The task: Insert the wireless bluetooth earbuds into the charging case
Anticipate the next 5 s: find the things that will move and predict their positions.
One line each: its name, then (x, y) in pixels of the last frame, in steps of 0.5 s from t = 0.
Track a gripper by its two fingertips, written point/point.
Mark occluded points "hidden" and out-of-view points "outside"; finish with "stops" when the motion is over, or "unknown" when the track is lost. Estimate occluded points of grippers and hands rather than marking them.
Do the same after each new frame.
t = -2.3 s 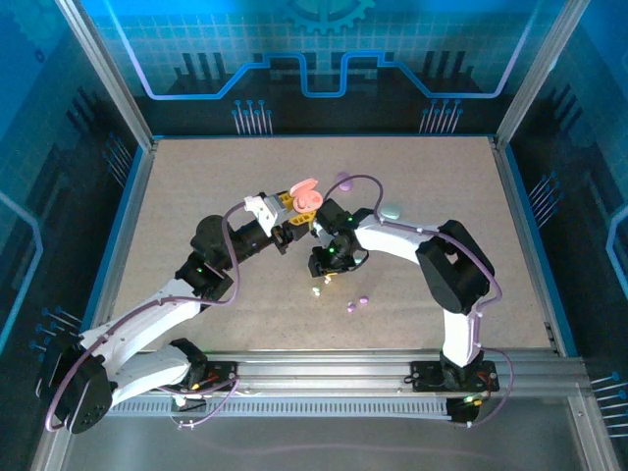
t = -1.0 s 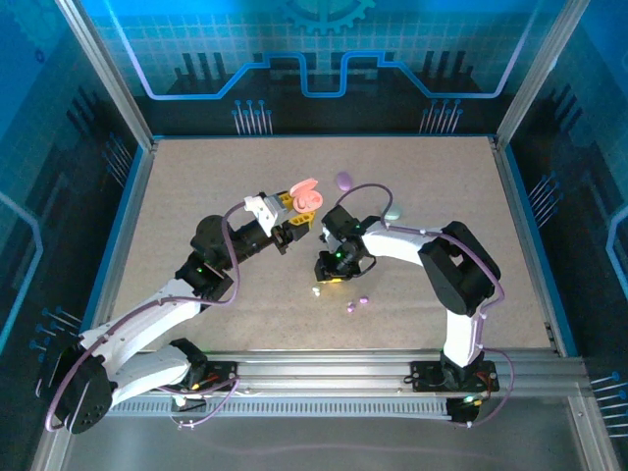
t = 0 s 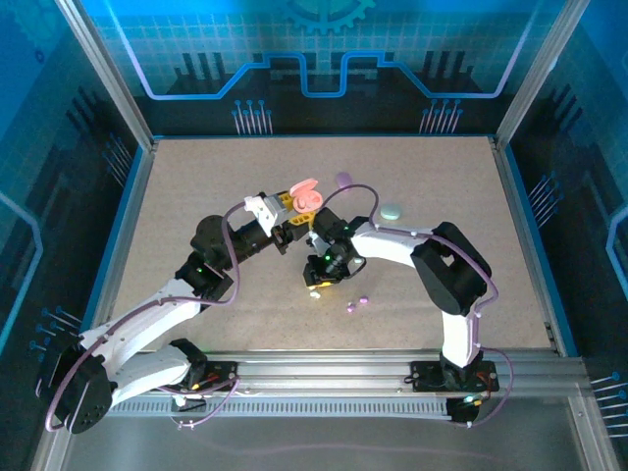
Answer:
pink earbud: (313, 293) (310, 291) (306, 289) (306, 289) (306, 289) (306, 290) (306, 290) (306, 290) (307, 291) (317, 284) (354, 244)
robot's right gripper: (309, 285)/(318, 284) (310, 288)/(319, 286) (302, 277)/(312, 274) (297, 285)/(309, 282) (299, 284)/(312, 282) (300, 288)/(310, 286) (298, 288)/(309, 286) (299, 287)/(307, 286) (301, 288)/(307, 286) (314, 283)/(319, 282) (349, 240)/(354, 241)

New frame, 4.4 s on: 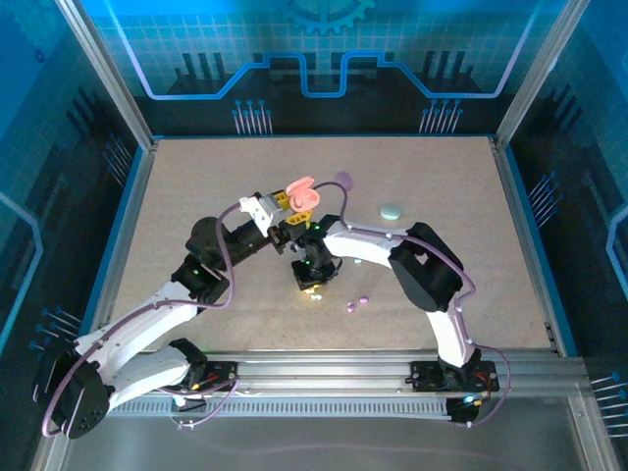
pink charging case: (303, 195) (310, 198) (322, 206) (331, 213) (331, 213) (332, 214) (333, 214) (333, 214) (333, 214) (333, 215) (335, 219)
pink earbud: (310, 291) (347, 252) (360, 222) (350, 218) (341, 219) stops
robot's left gripper: (301, 196)/(310, 208) (306, 198)/(315, 210) (320, 206)/(327, 218) (330, 216)/(335, 228) (331, 215)/(336, 228) stops
robot's right gripper: (306, 288)/(311, 286) (339, 252)/(344, 252) (364, 208)/(368, 209) (349, 211)/(352, 211) (338, 212)/(341, 212) (336, 212)/(340, 213) (335, 213)/(340, 213) (335, 213)/(344, 212) (347, 206)/(360, 204) (343, 188)/(360, 192) (333, 195)/(349, 201)

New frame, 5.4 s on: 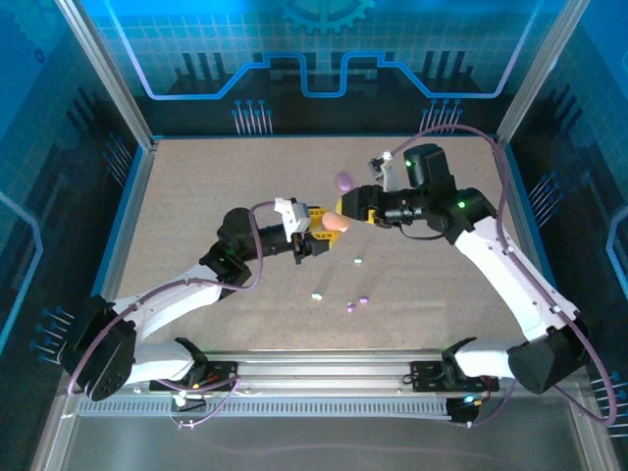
pink charging case: (336, 222) (336, 219) (334, 217) (334, 216) (337, 218) (329, 221) (313, 223) stops
robot's left gripper: (334, 218)/(339, 231) (335, 216)/(339, 229) (334, 215)/(339, 227) (333, 212)/(340, 229) (322, 208)/(333, 228) (281, 191)/(305, 208) (270, 191)/(302, 205) (273, 193)/(305, 204) (276, 193)/(307, 205) (287, 198)/(316, 209) (295, 203)/(323, 213)
robot's right gripper: (338, 209)/(352, 213) (339, 215)/(344, 221) (337, 216)/(340, 220) (338, 215)/(341, 218) (345, 205)/(348, 209) (333, 220)/(338, 225) (311, 219)/(317, 223) (311, 220)/(321, 226) (320, 212)/(335, 218) (388, 191)/(404, 197) (381, 194)/(395, 199)

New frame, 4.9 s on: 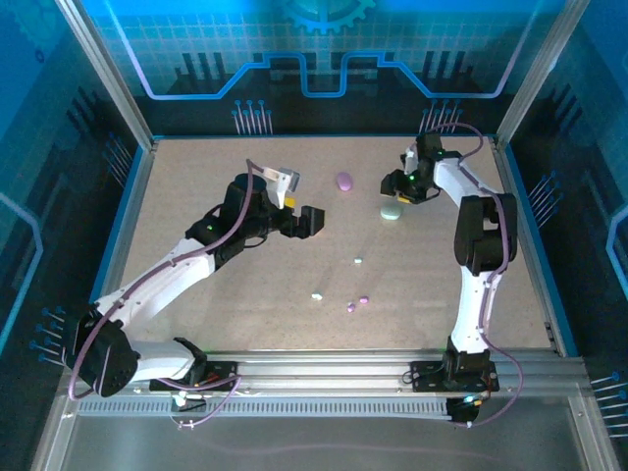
mint green charging case: (391, 212) (388, 216) (385, 219) (386, 219) (387, 219) (384, 212) (369, 205) (356, 216) (352, 217) (351, 215) (354, 206)
robot's left gripper: (295, 202)/(323, 213) (295, 204)/(323, 214) (295, 204)/(323, 214) (295, 204)/(323, 214) (295, 204)/(323, 214) (294, 203)/(323, 212) (301, 194)/(318, 199) (329, 194)/(342, 202) (343, 207)/(354, 214) (347, 212)/(353, 216) (348, 202)/(352, 203)
robot's right gripper: (383, 193)/(398, 199) (379, 205)/(393, 209) (375, 217)/(393, 218) (379, 220)/(395, 218) (380, 220)/(395, 218) (382, 222)/(394, 222) (363, 208)/(373, 200) (349, 225)/(358, 213) (345, 224)/(353, 211) (345, 221)/(353, 208) (357, 219)/(372, 201)

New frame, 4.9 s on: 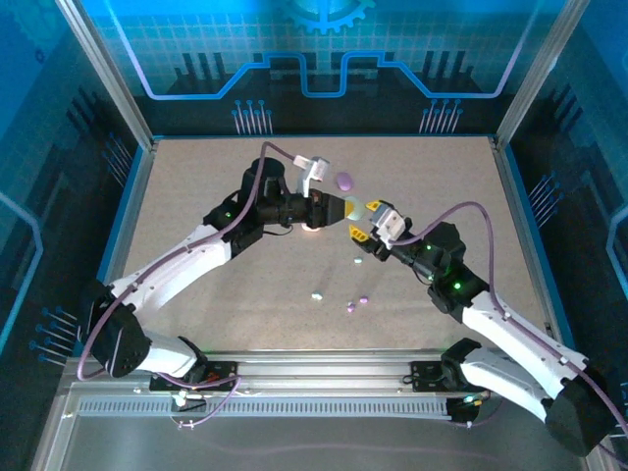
mint green charging case: (353, 208) (356, 201) (355, 200) (346, 217) (340, 227) stops
robot's left gripper: (347, 205)/(352, 207) (351, 198)/(354, 199) (351, 199)/(354, 199) (332, 214)/(340, 231) (335, 219)/(340, 241) (337, 225)/(339, 241) stops
robot's right gripper: (352, 224)/(366, 206) (354, 214)/(367, 196) (354, 209)/(363, 196) (347, 223)/(351, 210) (345, 238)/(345, 224) stops

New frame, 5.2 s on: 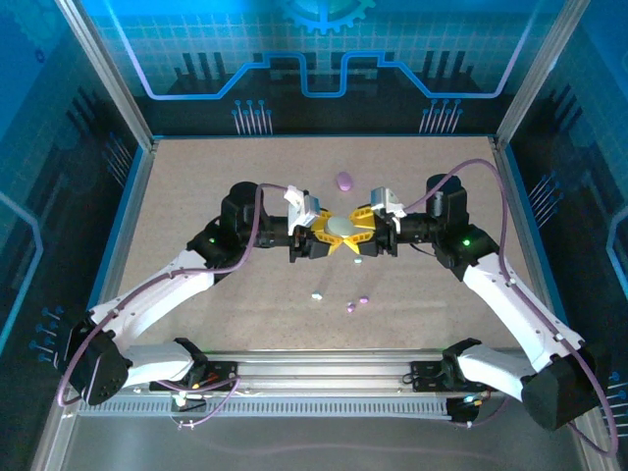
mint green charging case: (339, 227) (340, 227) (341, 226) (341, 224) (339, 219) (334, 212) (330, 208) stops
robot's left gripper: (339, 226)/(341, 240) (339, 228)/(341, 241) (340, 230)/(342, 244) (340, 228)/(342, 241) (340, 221)/(343, 234) (334, 217)/(338, 229) (329, 211)/(334, 224) stops
robot's right gripper: (347, 238)/(348, 223) (349, 236)/(350, 218) (349, 222)/(354, 204) (349, 215)/(356, 196) (363, 201)/(375, 185) (400, 188)/(414, 190) (351, 231)/(363, 232) (343, 244)/(356, 243) (345, 251)/(357, 250) (348, 258)/(361, 258) (351, 263)/(363, 261)

